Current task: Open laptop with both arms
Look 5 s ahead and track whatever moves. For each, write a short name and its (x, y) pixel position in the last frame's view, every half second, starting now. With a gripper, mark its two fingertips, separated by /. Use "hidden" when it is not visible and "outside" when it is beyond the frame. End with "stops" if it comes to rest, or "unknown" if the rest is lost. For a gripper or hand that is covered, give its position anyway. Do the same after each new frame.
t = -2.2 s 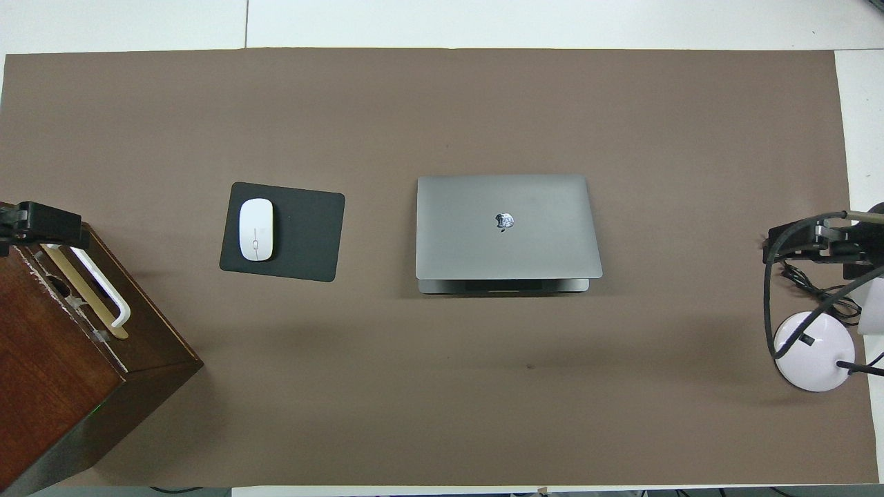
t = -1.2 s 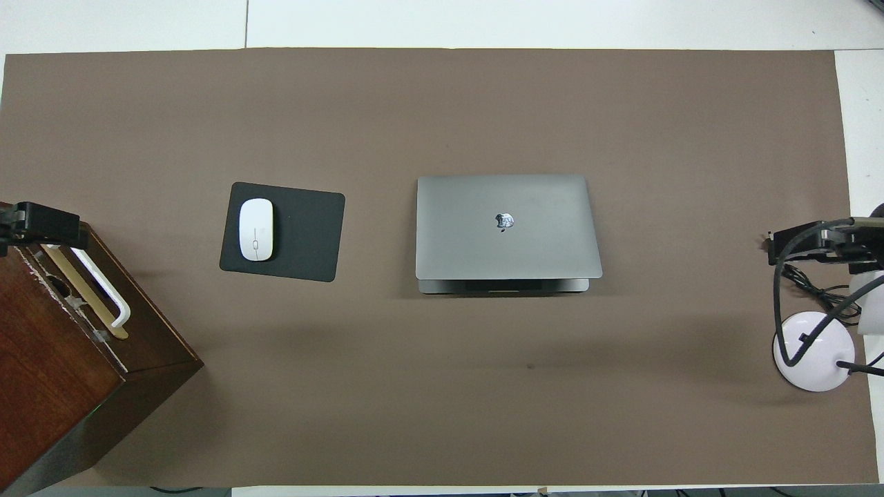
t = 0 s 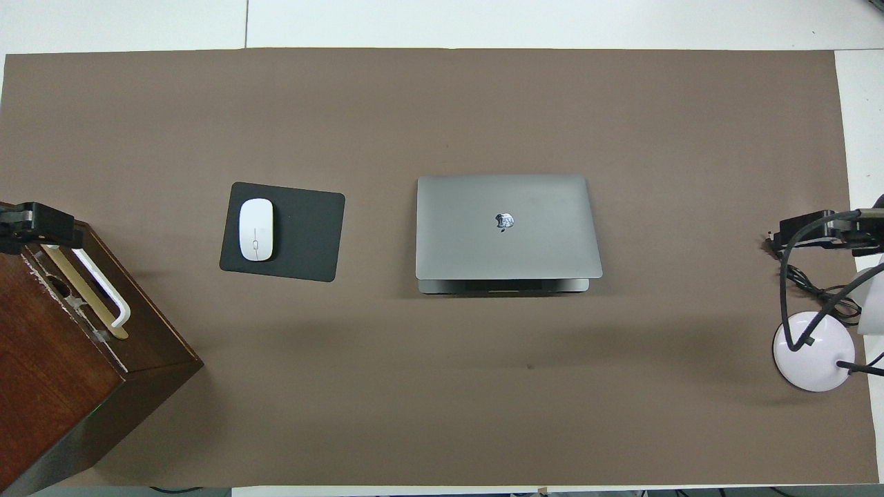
robot's left gripper: (76, 239)/(11, 245) (48, 236)/(48, 237) (49, 230)/(48, 230) (96, 210)/(96, 211) (182, 215)/(181, 215) (260, 238)/(259, 238) (322, 267)/(321, 267) (375, 283)/(374, 282) (406, 291)/(405, 291) (412, 292)/(412, 291) (427, 280)/(427, 280)
robot's right gripper: (853, 246)/(780, 241) (853, 245)/(780, 240) (854, 241)/(780, 236) (861, 241)/(790, 234) (825, 237)/(762, 230) (769, 237)/(715, 226) (685, 249)/(633, 239) (655, 258)/(606, 248) (631, 266)/(584, 256) (580, 290)/(536, 272) (558, 308)/(517, 283)

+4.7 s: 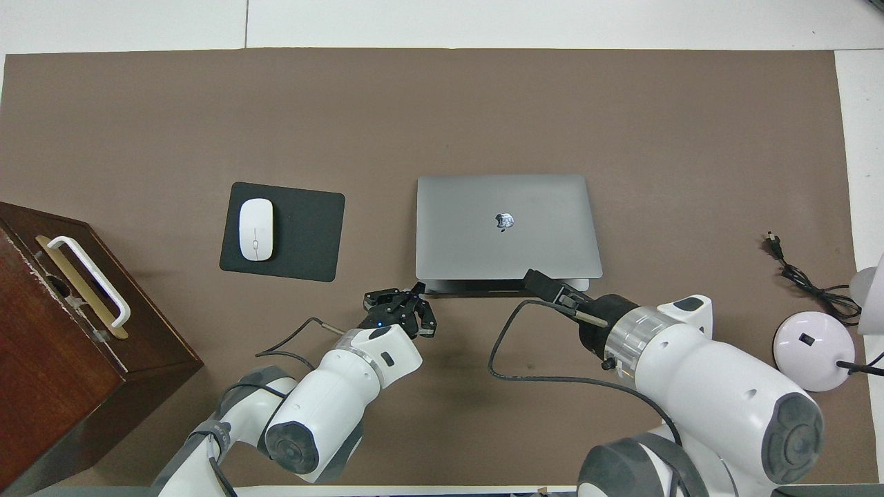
robot's left gripper: (420, 285)/(419, 285) (430, 277)/(430, 276) stops
robot's right gripper: (572, 298)/(530, 275) (555, 310)/(514, 285) (553, 312)/(512, 287) (547, 306)/(507, 281) (548, 289)/(509, 264) (544, 280)/(506, 255) (543, 276)/(504, 251) (540, 269)/(502, 244) (530, 247)/(491, 221) (524, 225)/(485, 198) (526, 193)/(486, 167)

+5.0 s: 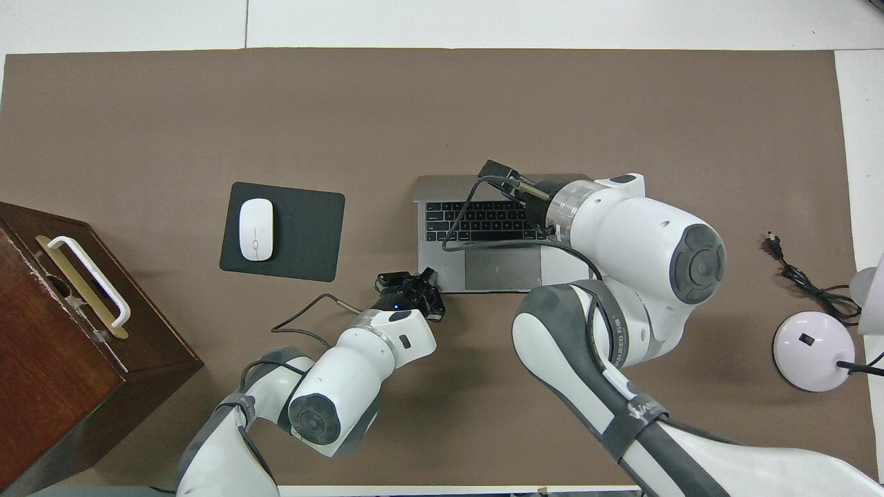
silver laptop: (507, 232) (507, 216) (507, 204) stops
robot's left gripper: (429, 270)/(429, 269) (429, 270)/(429, 269) (429, 270)/(429, 269) (429, 270)/(429, 269) (429, 270)/(429, 269) (428, 265)/(427, 265) (417, 258)/(417, 258) (397, 250)/(396, 250) (337, 238)/(336, 237) (235, 235)/(233, 235) (175, 235)/(121, 232)
robot's right gripper: (526, 192)/(486, 165) (538, 151)/(497, 125) (550, 106)/(511, 75) (553, 99)/(515, 66) (555, 57)/(514, 21) (606, 11)/outside (657, 67)/(603, 52) (757, 124)/(687, 131) (847, 183)/(776, 196) (849, 222)/(781, 228) (787, 251)/(720, 247)

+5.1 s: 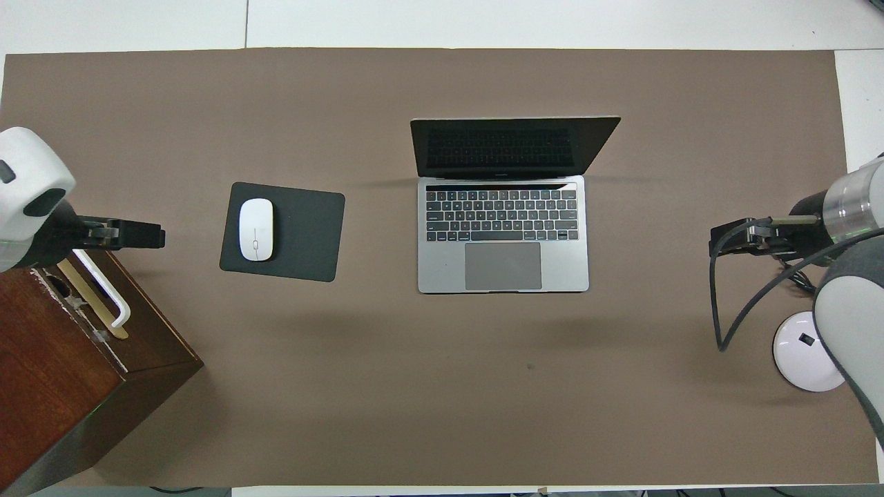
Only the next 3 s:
robot's left gripper: (162, 236)/(100, 235) (82, 232)/(9, 240) (52, 217)/outside (76, 221)/outside (82, 222)/(8, 230) (80, 214)/(5, 221) (81, 209)/(6, 217)
robot's right gripper: (782, 251)/(715, 247) (786, 246)/(719, 242) (798, 240)/(728, 236) (815, 240)/(741, 236) (815, 240)/(742, 236) (827, 243)/(751, 240) (831, 244)/(754, 240)

